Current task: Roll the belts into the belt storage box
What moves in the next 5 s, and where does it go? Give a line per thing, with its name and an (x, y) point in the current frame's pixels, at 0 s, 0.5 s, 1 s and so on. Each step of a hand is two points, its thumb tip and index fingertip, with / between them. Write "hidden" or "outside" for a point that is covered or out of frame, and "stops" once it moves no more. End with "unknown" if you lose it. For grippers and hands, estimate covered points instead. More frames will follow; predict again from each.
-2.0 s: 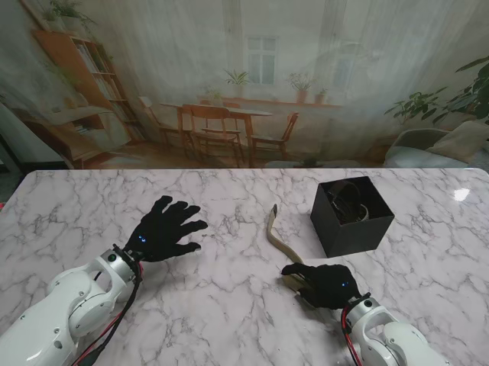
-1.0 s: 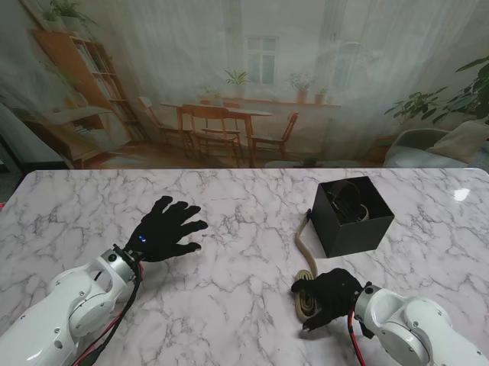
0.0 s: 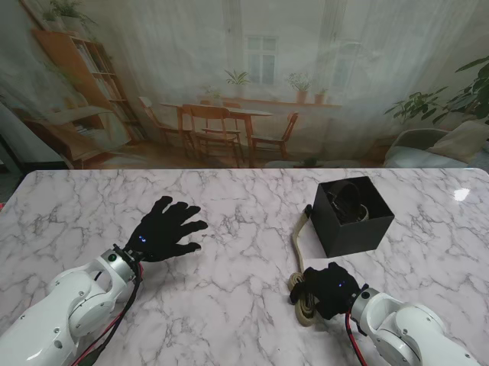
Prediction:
beige woven belt: (303, 286) (298, 283) (300, 285) (302, 286) (300, 290) (298, 289) (299, 286) (300, 285) (299, 285) (293, 282) (295, 287)
right robot hand: (313, 311)/(293, 301) (308, 309)/(290, 296) (307, 307)/(294, 287) (307, 307)/(295, 287) (304, 306)/(295, 283) (303, 304)/(293, 279) (300, 305)/(295, 268) (300, 305)/(302, 262) (298, 306)/(307, 266) (296, 297)/(293, 271) (299, 302)/(294, 277)

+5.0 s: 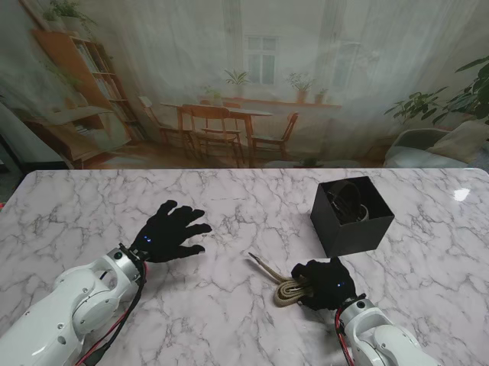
left robot hand: (204, 250)/(211, 230) (237, 268)/(252, 242) (249, 272)/(269, 247) (254, 269)/(260, 262) (249, 288)/(256, 276) (259, 307)/(265, 293) (261, 310)/(272, 309) (265, 308)/(278, 302) (268, 306)/(279, 299) stops
right robot hand: (299, 302)/(294, 277) (296, 303)/(293, 278) (294, 302)/(290, 277) (292, 304)/(290, 278) (290, 303)/(291, 277) (288, 303)/(291, 277) (288, 302)/(293, 277) (289, 300)/(293, 277) (283, 305)/(291, 273) (276, 303)/(288, 272) (277, 296)/(288, 270)

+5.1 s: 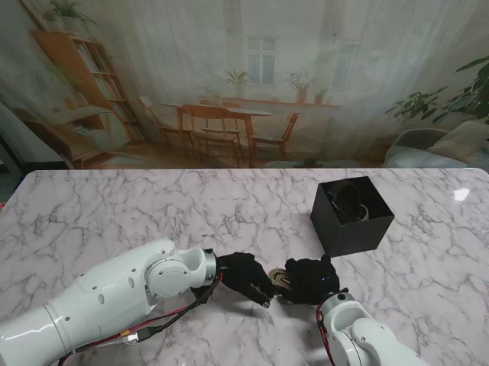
beige woven belt: (293, 284) (293, 286) (295, 287) (300, 281) (306, 229) (325, 194) (345, 177) (352, 188) (349, 195) (350, 202) (353, 206)
left robot hand: (267, 306)/(278, 297) (248, 306)/(251, 294) (217, 280)/(220, 265) (194, 266)/(193, 252) (190, 263)/(189, 250) stops
right robot hand: (278, 294)/(288, 269) (275, 290)/(288, 269) (276, 290)/(290, 268) (281, 286)/(295, 262) (288, 235)/(299, 209) (309, 202)/(318, 175) (331, 187)/(339, 159) (339, 197)/(347, 169) (337, 204)/(344, 179) (343, 207)/(347, 181) (347, 203)/(346, 175)

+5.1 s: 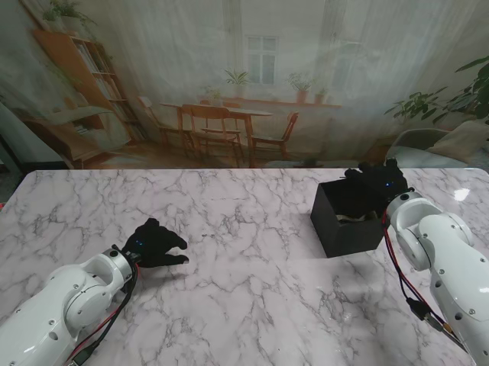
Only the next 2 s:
left robot hand: (188, 261)/(186, 247) (188, 257)/(188, 240) (196, 245)/(200, 222) (212, 238)/(217, 215) (214, 238)/(217, 219)
right robot hand: (348, 202)/(346, 174) (332, 201)/(331, 167) (293, 210)/(289, 168) (250, 236)/(244, 200) (247, 245)/(245, 216)

